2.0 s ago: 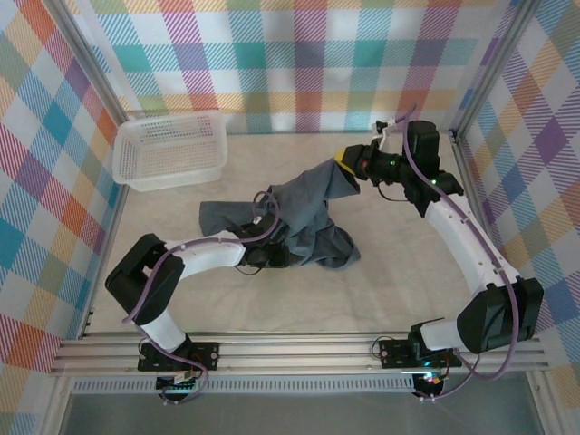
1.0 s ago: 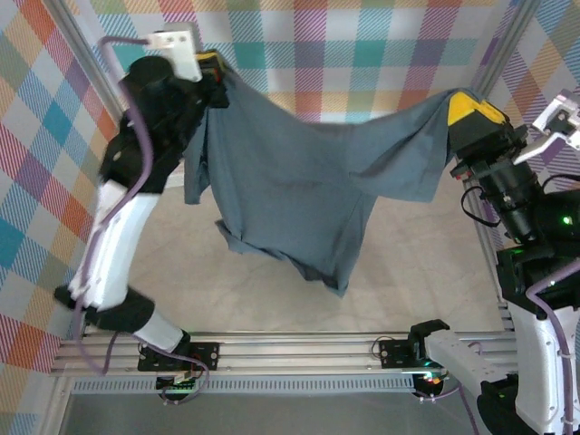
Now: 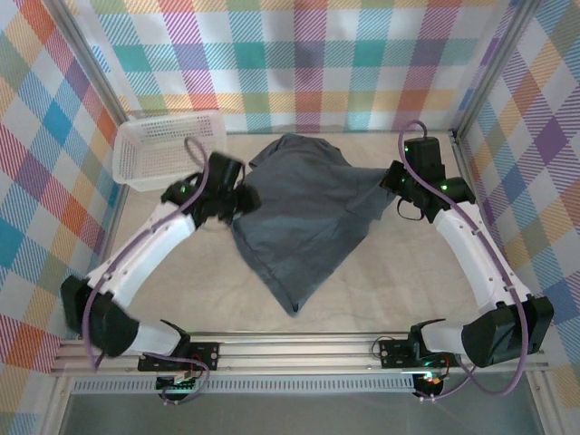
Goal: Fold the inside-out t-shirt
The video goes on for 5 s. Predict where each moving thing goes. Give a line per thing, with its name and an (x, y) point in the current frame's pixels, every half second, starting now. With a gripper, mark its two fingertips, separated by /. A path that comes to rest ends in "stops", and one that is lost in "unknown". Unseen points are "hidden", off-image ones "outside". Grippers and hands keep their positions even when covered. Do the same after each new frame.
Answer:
blue-grey t-shirt: (304, 212) (304, 212) (304, 212) (305, 209) (311, 183) (329, 122) (313, 125) (319, 138) (327, 190) (326, 232) (326, 234)
robot's left gripper: (244, 206)/(255, 201) (262, 264)/(272, 260) (261, 276)/(272, 273) (262, 276)/(262, 276) (218, 153)/(219, 153) (147, 61)/(147, 61) (83, 34)/(83, 34) (66, 35)/(67, 35) (173, 72)/(173, 72) (204, 118)/(225, 106) (250, 204)/(251, 204)
robot's right gripper: (394, 176)/(395, 176) (389, 180)/(389, 180) (390, 182)/(390, 182) (391, 183)/(391, 183) (433, 127)/(433, 128) (544, 13)/(544, 13) outside outside (468, 12)/(468, 12) (394, 67)/(419, 77) (392, 200)/(392, 200)

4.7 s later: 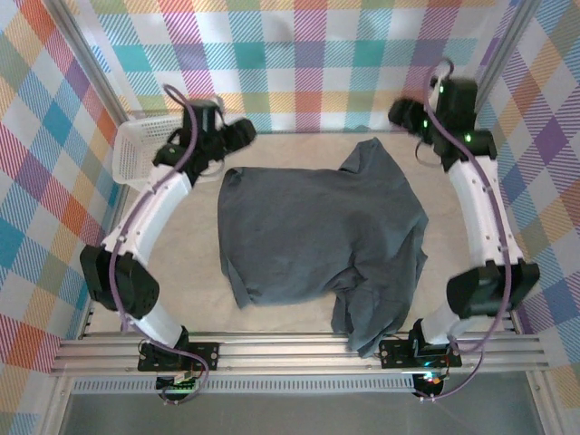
blue-grey t-shirt: (326, 239) (326, 231) (325, 222) (324, 214) (324, 213) (323, 212) (324, 210) (324, 207) (325, 203) (328, 197) (327, 196)
robot's left gripper: (233, 138)/(249, 130) (245, 216)/(246, 216) (248, 184)/(248, 183) (253, 141)/(255, 140) (288, 151)/(300, 148) (224, 224)/(243, 221) (237, 261)/(253, 258) (245, 266)/(251, 265) (220, 230)/(220, 230) (217, 206)/(223, 206) (236, 219)/(245, 218)
robot's right gripper: (397, 110)/(416, 119) (386, 217)/(386, 218) (384, 191)/(385, 191) (388, 135)/(388, 135) (402, 228)/(410, 237) (401, 280)/(406, 285) (409, 253)/(409, 253) (407, 250)/(407, 250) (426, 228)/(426, 228) (420, 222)/(420, 222) (410, 215)/(410, 215)

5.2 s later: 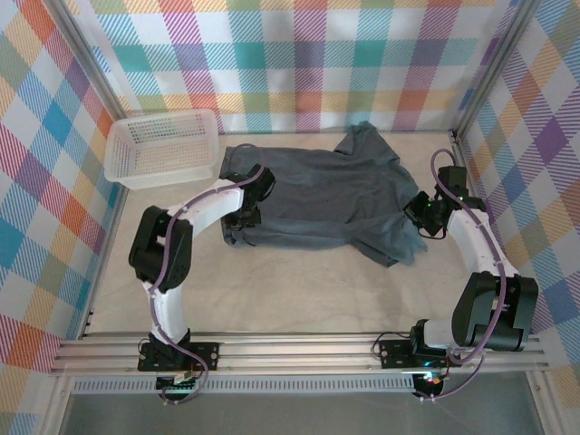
robot's left gripper: (231, 224)/(241, 223) (230, 222)/(233, 222) (227, 215)/(228, 215) (227, 212)/(227, 212) (227, 214)/(227, 214) (228, 214)/(229, 214) (229, 217)/(229, 217) (228, 216)/(228, 216) (222, 212)/(222, 212) stops
robot's right gripper: (409, 215)/(409, 215) (409, 215)/(409, 215) (424, 226)/(437, 239) (419, 235)/(430, 249) (414, 233)/(432, 247) (413, 239)/(424, 247) (417, 243)/(429, 251) (426, 251)/(426, 251) (421, 237)/(434, 248) (418, 233)/(433, 246) (419, 238)/(428, 245)

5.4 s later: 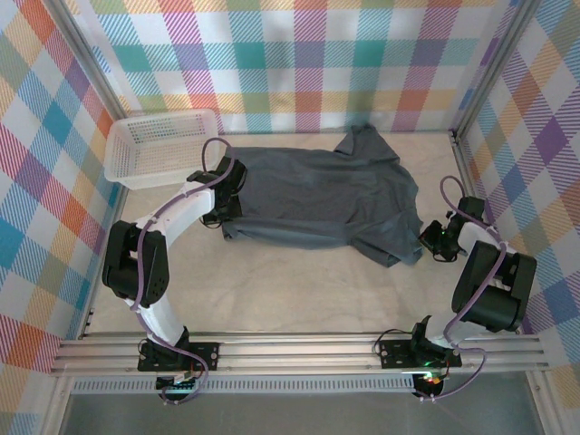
blue-grey t-shirt: (327, 196) (328, 189) (330, 175) (330, 137) (346, 141) (340, 84) (333, 139) (321, 190) (325, 215) (328, 224) (327, 223)
robot's left gripper: (221, 217)/(222, 217) (217, 209)/(217, 209) (201, 144)/(201, 144) (147, 73)/(148, 73) (174, 39)/(174, 39) (162, 19)/(162, 19) (230, 176)/(230, 176) (217, 220)/(217, 220) (199, 241)/(218, 231) (245, 196)/(246, 195) (248, 184)/(249, 183)
robot's right gripper: (424, 243)/(424, 243) (432, 223)/(432, 223) (473, 141)/(473, 141) (567, 29)/(567, 30) outside outside (419, 155)/(419, 155) (426, 225)/(426, 225) (448, 217)/(454, 239) (395, 189)/(396, 190) (394, 212)/(394, 212)

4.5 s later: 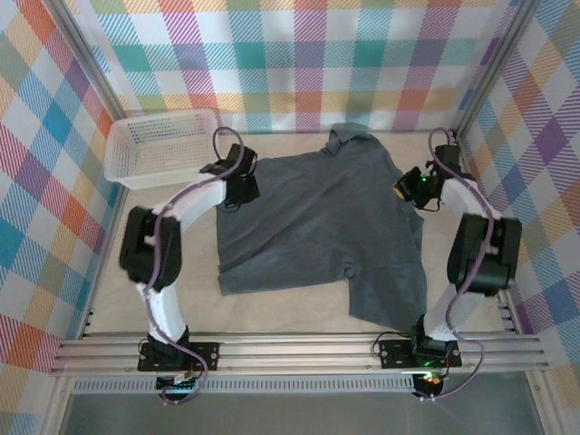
robot's left gripper: (245, 196)/(246, 196) (248, 184)/(248, 184) (257, 170)/(257, 170) (245, 168)/(254, 165) (221, 247)/(232, 244) (204, 265)/(211, 261) (205, 255)/(216, 249) (197, 249)/(211, 242) (213, 276)/(226, 267) (217, 272)/(224, 267) (214, 272)/(214, 272)
robot's right gripper: (396, 189)/(396, 189) (393, 212)/(393, 212) (394, 205)/(394, 205) (432, 232)/(439, 243) (413, 257)/(420, 266) (431, 259)/(436, 265) (419, 258)/(426, 268) (416, 265)/(417, 266) (428, 258)/(428, 258) (427, 258)/(427, 258) (429, 267)/(429, 267)

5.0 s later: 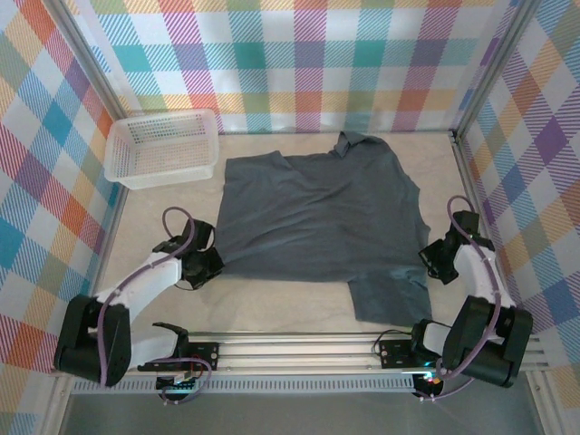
blue-grey t-shirt: (329, 222) (330, 217) (329, 213) (328, 210) (326, 208) (325, 206) (325, 200) (325, 200) (324, 201) (321, 222) (319, 239)
robot's left gripper: (214, 272)/(214, 272) (213, 252)/(213, 252) (214, 228)/(214, 228) (216, 231)/(217, 231) (211, 214)/(224, 206) (215, 229)/(231, 222) (218, 235)/(240, 224) (236, 216)/(236, 216) (235, 227)/(236, 227) (222, 270)/(228, 267) (217, 214)/(236, 209)
robot's right gripper: (429, 266)/(429, 266) (434, 255)/(434, 255) (432, 234)/(432, 234) (418, 225)/(422, 230) (419, 247)/(429, 261) (394, 262)/(394, 262) (398, 172)/(402, 179) (411, 219)/(411, 219) (420, 236)/(421, 236) (417, 278)/(419, 281) (399, 179)/(414, 182)

